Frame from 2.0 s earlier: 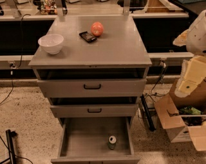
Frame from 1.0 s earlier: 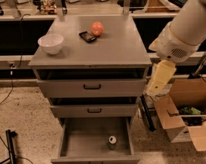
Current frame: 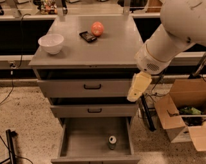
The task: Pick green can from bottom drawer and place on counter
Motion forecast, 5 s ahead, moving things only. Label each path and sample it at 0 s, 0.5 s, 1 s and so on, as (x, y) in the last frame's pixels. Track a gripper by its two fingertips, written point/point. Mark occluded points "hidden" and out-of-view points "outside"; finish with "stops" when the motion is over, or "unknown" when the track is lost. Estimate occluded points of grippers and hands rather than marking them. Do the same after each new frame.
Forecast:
robot gripper: (131, 100)/(136, 58) (137, 115)/(141, 73) (144, 129)/(147, 89) (144, 133)/(147, 93) (145, 145)/(148, 104) (143, 150)/(145, 112) (141, 155)/(142, 119) (127, 152)/(130, 116) (113, 151)/(115, 115) (107, 155)/(108, 120) (101, 159)/(100, 124)

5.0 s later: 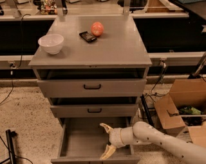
robot gripper: (101, 159)/(100, 124) (109, 154)/(110, 122) (113, 149)/(116, 121) (113, 147)/(116, 119) (111, 147)/(114, 120) (112, 147)/(115, 120) (115, 150)/(117, 123) (116, 152)/(119, 125) (115, 153)/(118, 126) (114, 153)/(117, 127) (113, 153)/(116, 127)

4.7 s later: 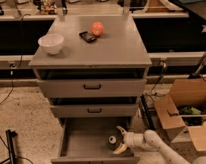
robot gripper: (114, 153)/(117, 127) (112, 153)/(115, 127) (111, 153)/(114, 127) (110, 152)/(113, 129) (109, 148)/(111, 133) (109, 145)/(110, 135) (108, 145)/(110, 135) (108, 145)/(109, 135) (108, 146)/(109, 136) (109, 149)/(110, 134) (111, 155)/(113, 129)

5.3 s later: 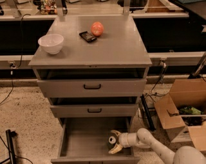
green can: (112, 143) (112, 143) (111, 143) (108, 142) (106, 142) (106, 139) (108, 135) (105, 128) (103, 121) (101, 115) (100, 110)
robot gripper: (109, 152)/(111, 131) (108, 148)/(109, 135) (107, 147)/(107, 137) (104, 145)/(104, 135) (103, 146)/(101, 135) (104, 144)/(101, 133) (106, 140)/(101, 129) (102, 132)/(98, 121) (99, 125)/(96, 114) (96, 118)/(94, 108) (95, 113)/(93, 102)

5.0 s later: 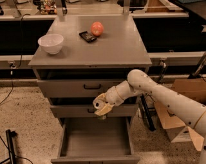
green can: (100, 110) (96, 105) (90, 95) (86, 84) (91, 69) (95, 58) (95, 56) (96, 47) (103, 44) (110, 46) (110, 48)
robot gripper: (95, 113)/(93, 102) (91, 107)/(90, 96) (85, 97)/(84, 87) (81, 85)/(80, 74) (85, 69)/(84, 59) (90, 56)/(89, 47) (89, 54)/(88, 45) (89, 44)/(90, 35) (96, 40)/(98, 32) (102, 41)/(106, 34) (102, 43)/(106, 36)

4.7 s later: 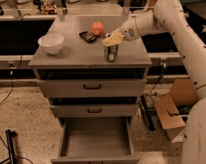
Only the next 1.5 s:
robot gripper: (103, 43)/(107, 36) (102, 43)/(105, 36) (102, 44)/(107, 32) (102, 46)/(111, 27)

